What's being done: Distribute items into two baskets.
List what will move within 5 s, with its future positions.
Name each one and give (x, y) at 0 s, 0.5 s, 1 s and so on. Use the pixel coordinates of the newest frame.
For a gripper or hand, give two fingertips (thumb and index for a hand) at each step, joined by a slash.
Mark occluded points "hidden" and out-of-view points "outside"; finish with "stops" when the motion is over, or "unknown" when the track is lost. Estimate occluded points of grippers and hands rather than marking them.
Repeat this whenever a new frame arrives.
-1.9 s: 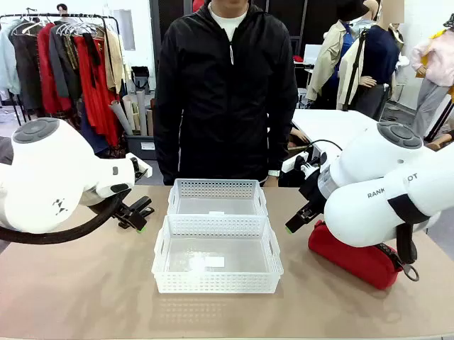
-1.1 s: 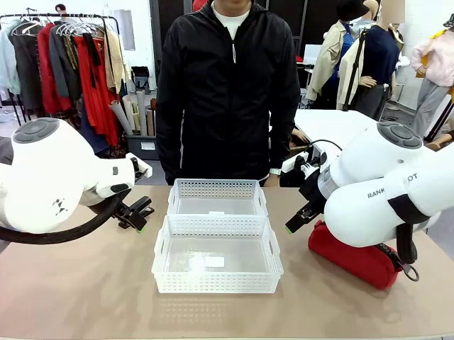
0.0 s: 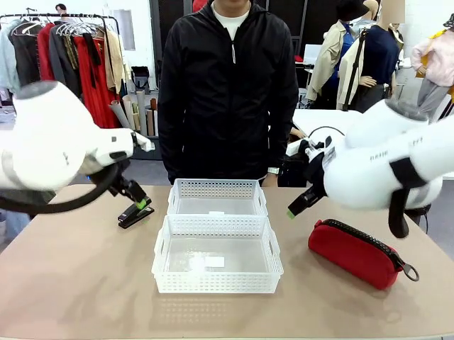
hand on the right: (262, 198)/(267, 207) (262, 198)/(267, 207) (262, 195)/(268, 205) (264, 191)/(269, 200) (279, 163)/(277, 174) (299, 156)/(297, 164) (296, 172)/(311, 183) (293, 184)/(321, 197) stops
robot's left gripper: (142, 205)/(118, 193) (129, 167)/(108, 167) (102, 148)/(81, 157) (69, 138)/(53, 153) (44, 119)/(33, 137) (41, 117)/(29, 134) (40, 121)/(29, 137) stops
robot's right gripper: (312, 201)/(290, 215) (321, 179)/(306, 181) (348, 176)/(336, 164) (368, 169)/(362, 151) (391, 162)/(388, 144) (407, 165)/(406, 147) (411, 168)/(411, 149) (411, 168)/(411, 150) (411, 168)/(411, 150) (410, 168)/(410, 150) (391, 168)/(384, 155)

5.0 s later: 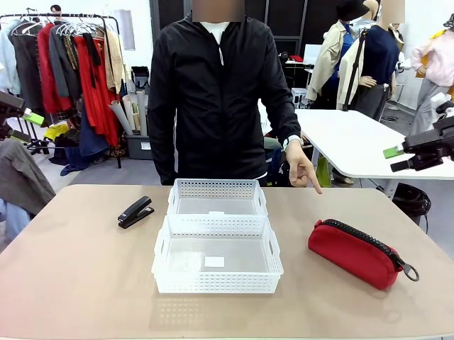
hand on the right: (292, 181)/(321, 193) (291, 181)/(318, 194) (290, 182)/(317, 195) (290, 182)/(316, 196) (289, 183)/(316, 196) (291, 185)/(318, 199) (292, 187)/(319, 201) (293, 189)/(320, 204) stops
robot's right gripper: (391, 168)/(384, 155) (373, 171)/(359, 170) (367, 183)/(355, 193) (371, 193)/(362, 207) (375, 202)/(367, 219) (373, 206)/(367, 227) (366, 216)/(361, 237) (363, 226)/(357, 246) (361, 233)/(356, 253) (360, 240)/(356, 260) (359, 243)/(355, 258)

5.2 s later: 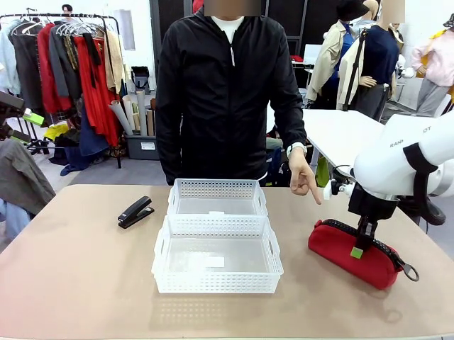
red zippered pencil pouch: (356, 254) (356, 252) (355, 252) (358, 243) (362, 220) (370, 193) (376, 177) (379, 174) (382, 172) stops
hand on the left: outside outside outside outside outside outside outside outside (223, 152)/(226, 161) (226, 153)/(222, 165) (232, 153)/(216, 173)
hand on the right: (293, 189)/(320, 204) (278, 175)/(287, 187) (270, 182)/(272, 190) (272, 193)/(277, 201) (280, 196)/(285, 204) (281, 198)/(285, 206) (275, 199)/(279, 207) (271, 198)/(275, 206) (266, 197)/(271, 206) (264, 196)/(268, 205) (262, 196)/(267, 204)
robot's right gripper: (358, 245)/(355, 256) (356, 250)/(356, 252) (356, 250)/(356, 252) (358, 244)/(358, 246) (363, 219)/(364, 221) (370, 186)/(371, 188) (379, 173)/(380, 175) (385, 169)/(386, 170) stops

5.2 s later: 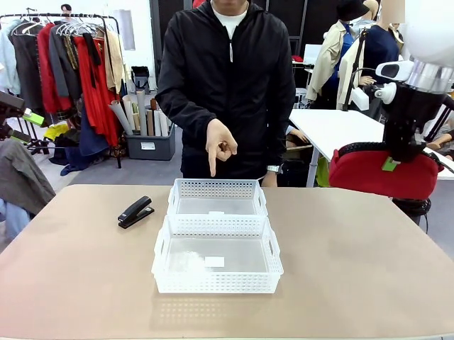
red zippered pencil pouch: (384, 171) (383, 171) (383, 171) (379, 181) (372, 194) (365, 202) (355, 204) (338, 208) (321, 212) (303, 215) (324, 210)
hand on the left: (235, 153)/(213, 176) (232, 153)/(211, 176) (228, 154)/(208, 176) (229, 155)/(209, 177) (232, 158)/(212, 179) (233, 160)/(213, 182) (232, 162)/(212, 185) (231, 163)/(211, 186) (240, 147)/(222, 158) (263, 103)/(251, 86) (260, 87)/(252, 63)
robot's right gripper: (385, 169)/(386, 171) (385, 169)/(386, 171) (385, 169)/(386, 171) (380, 174)/(381, 176) (375, 192)/(377, 194) (367, 201)/(369, 203) (362, 199)/(363, 202) (345, 207)/(347, 209) (323, 208)/(325, 210) (304, 211)/(306, 213) (324, 209)/(326, 211)

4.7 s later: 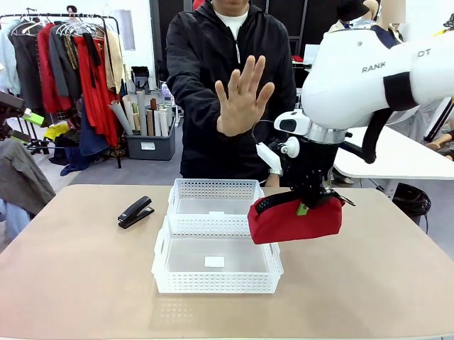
red zippered pencil pouch: (296, 217) (337, 210) (356, 210) (357, 210) (357, 210) (357, 210) (357, 210) (357, 210) (342, 202) (328, 194) (314, 186)
hand on the left: (272, 85)/(262, 57) (257, 87)/(249, 64) (253, 87)/(244, 66) (253, 89)/(246, 70) (257, 90)/(250, 72) (228, 126)/(221, 126) (226, 150)/(215, 173) (220, 150)/(211, 174) stops
hand on the right: (265, 198)/(269, 206) (259, 196)/(264, 205) (256, 196)/(261, 205) (259, 196)/(264, 205) (264, 196)/(268, 205) (266, 198)/(270, 207) (262, 196)/(267, 205) (257, 193)/(263, 202) (258, 194)/(264, 203) stops
robot's right gripper: (299, 215)/(301, 217) (351, 207)/(353, 209) (359, 208)/(361, 210) (359, 209)/(361, 210) (359, 209)/(361, 210) (359, 209)/(361, 210) (359, 209)/(361, 210) (359, 209)/(361, 210) (357, 208)/(359, 210) (336, 195)/(338, 197) (317, 184)/(318, 186)

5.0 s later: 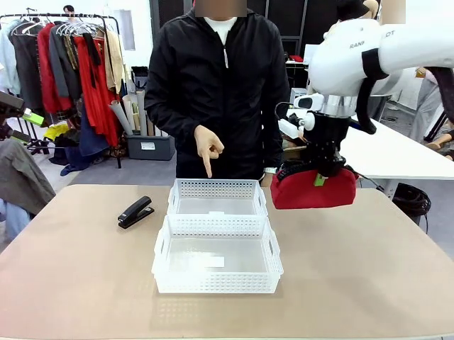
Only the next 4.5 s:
red zippered pencil pouch: (314, 186) (301, 184) (289, 182) (278, 180) (267, 177) (254, 178) (239, 179) (224, 180) (217, 186) (215, 196)
hand on the left: (220, 152)/(210, 177) (224, 152)/(214, 176) (226, 151)/(214, 174) (225, 150)/(214, 173) (225, 149)/(213, 171) (223, 149)/(211, 171) (220, 150)/(210, 170) (216, 152)/(209, 170) (181, 185)/(173, 195) (173, 196)/(166, 204)
robot's right gripper: (317, 184)/(318, 186) (303, 182)/(304, 183) (292, 180)/(293, 182) (279, 177)/(280, 178) (269, 174)/(270, 176) (258, 175)/(259, 176) (242, 175)/(243, 177) (227, 176)/(228, 177) (220, 182)/(220, 183) (219, 194)/(219, 195)

